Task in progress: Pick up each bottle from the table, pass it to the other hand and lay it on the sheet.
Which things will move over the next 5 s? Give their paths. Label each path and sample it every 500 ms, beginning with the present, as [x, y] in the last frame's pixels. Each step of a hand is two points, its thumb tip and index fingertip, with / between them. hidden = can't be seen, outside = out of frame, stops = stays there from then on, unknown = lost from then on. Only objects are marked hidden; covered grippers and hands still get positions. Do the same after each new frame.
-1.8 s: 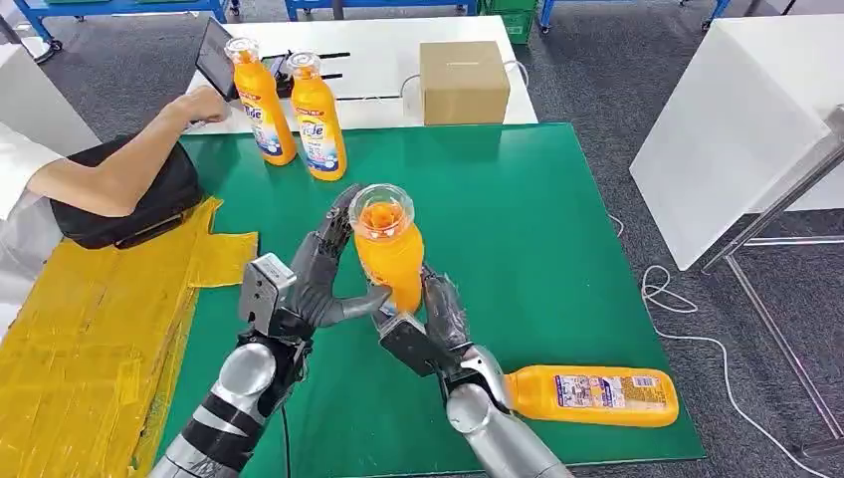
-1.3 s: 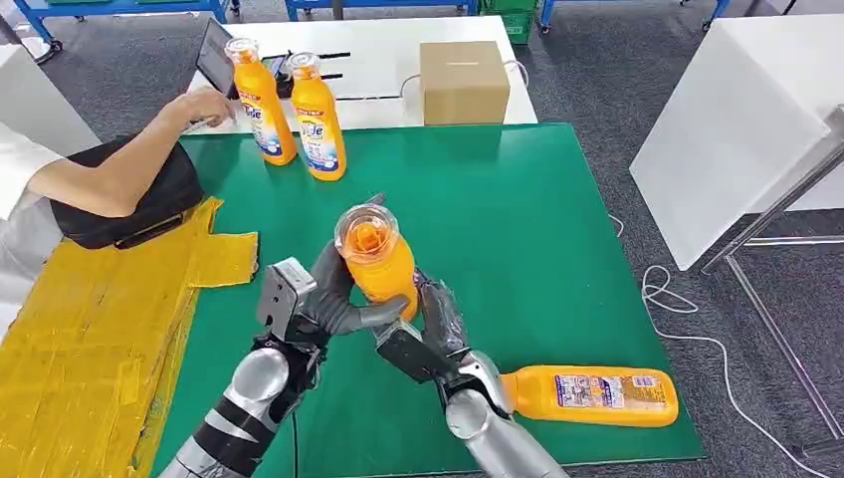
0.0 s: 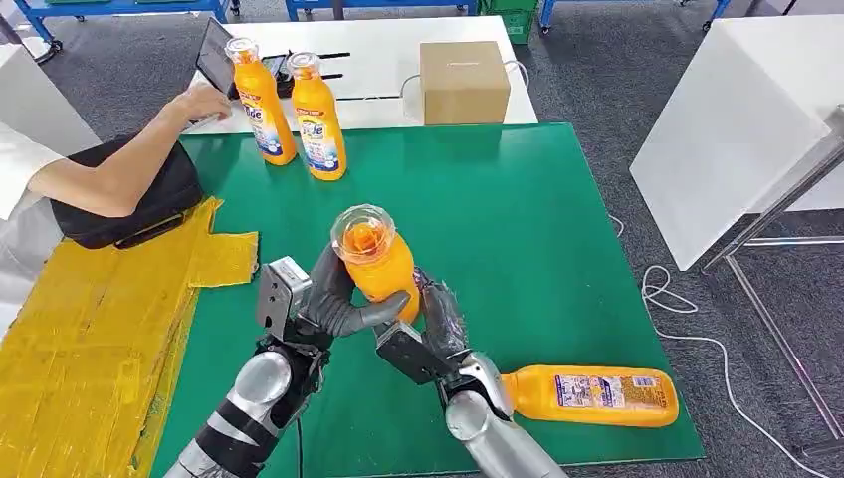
orange detergent bottle: [378, 264] [265, 216] [152, 168] [145, 201] [164, 254] [172, 269] stops
left robot hand: [406, 297]/[382, 235] [299, 239]/[279, 182] [193, 181]/[175, 128] [185, 212]/[172, 164] [202, 265]/[193, 222] [213, 282]/[206, 236] [220, 273]/[214, 219] [256, 272]/[242, 209] [293, 271]/[271, 199] [286, 269]/[254, 196] [250, 265]/[206, 197]
right robot hand: [384, 305]/[405, 269] [436, 306]/[456, 241] [488, 306]/[508, 212] [489, 304]/[525, 206] [477, 301]/[532, 205] [470, 299]/[531, 206] [466, 298]/[524, 207] [463, 307]/[519, 217] [461, 315]/[514, 227] [472, 349]/[513, 258] [491, 400]/[515, 303]
human hand: [211, 118]/[232, 112] [212, 119]/[235, 112] [213, 121]/[238, 111] [223, 122]/[243, 111] [235, 124]/[248, 111] [241, 123]/[252, 111] stops

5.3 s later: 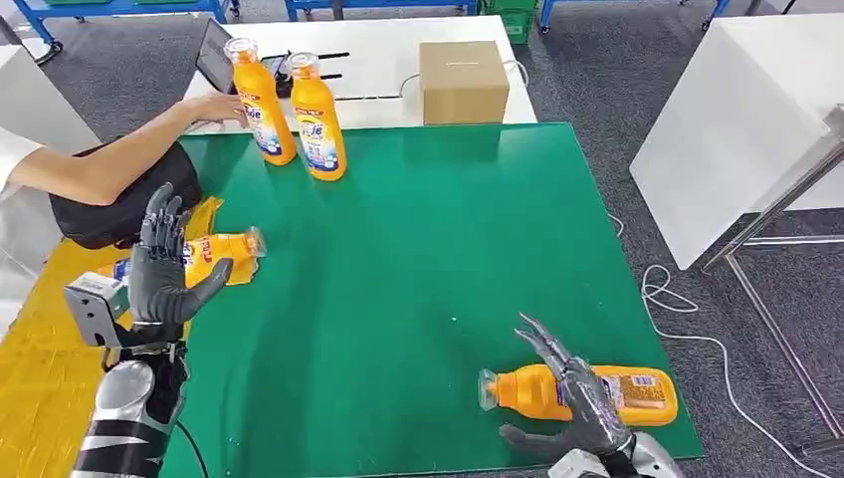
orange detergent bottle: [174, 267] [174, 267] [174, 267] [215, 191] [257, 117] [260, 124] [264, 130] stops
orange detergent bottle: [583, 395] [583, 392] [584, 390] [584, 382] [576, 368] [544, 334] [511, 300] [473, 269] [413, 255] [357, 270] [346, 273]
left robot hand: [228, 263]/[178, 198] [231, 269]/[180, 205] [234, 275]/[183, 211] [237, 277]/[186, 215] [246, 281]/[198, 219] [276, 291]/[243, 225] [307, 302]/[288, 231] [338, 310]/[332, 235] [366, 306]/[364, 230] stops
right robot hand: [502, 430]/[516, 330] [526, 425]/[546, 334] [549, 420]/[577, 337] [566, 413]/[586, 341] [572, 402]/[583, 340] [543, 370]/[555, 315] [514, 338]/[527, 289] [477, 310]/[494, 268] [411, 301]/[440, 264] [366, 319]/[390, 275] [357, 321]/[378, 276]
human hand: [243, 125]/[255, 115] [241, 184]/[259, 180] [240, 242]/[263, 245] [224, 174]/[247, 164] [208, 97]/[230, 73] [205, 106]/[224, 89] [203, 115]/[219, 105] [201, 124]/[217, 117] [204, 126]/[225, 116] [202, 124]/[217, 119] [203, 121]/[217, 116]

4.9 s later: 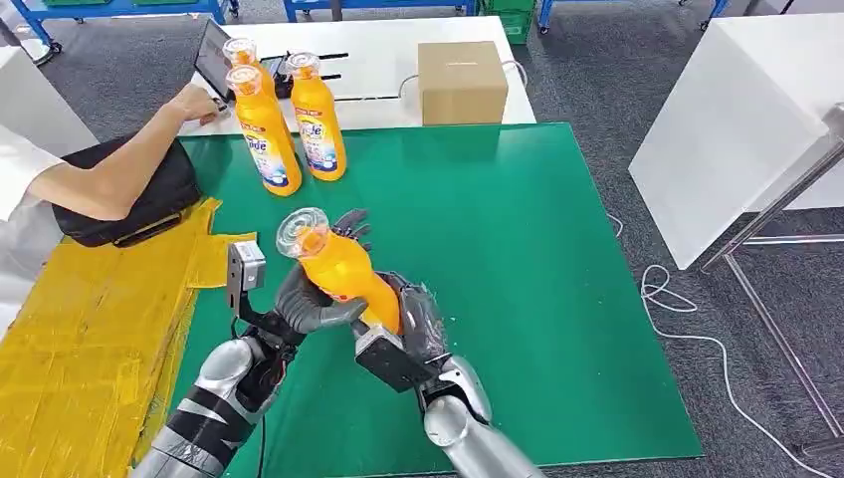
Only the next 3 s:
orange detergent bottle: [346, 273] [346, 273] [331, 264] [278, 254] [200, 274] [163, 288] [174, 280]
left robot hand: [365, 304]/[368, 227] [368, 298]/[367, 237] [358, 283]/[337, 232] [316, 270]/[286, 218] [252, 285]/[246, 237] [217, 297]/[211, 250] [217, 290]/[212, 239]
right robot hand: [357, 321]/[377, 276] [357, 321]/[379, 277] [370, 318]/[406, 259] [401, 307]/[460, 223] [433, 293]/[505, 209] [454, 294]/[527, 216] [457, 297]/[528, 220]
human hand: [202, 120]/[216, 115] [206, 123]/[220, 121] [210, 123]/[227, 123] stops

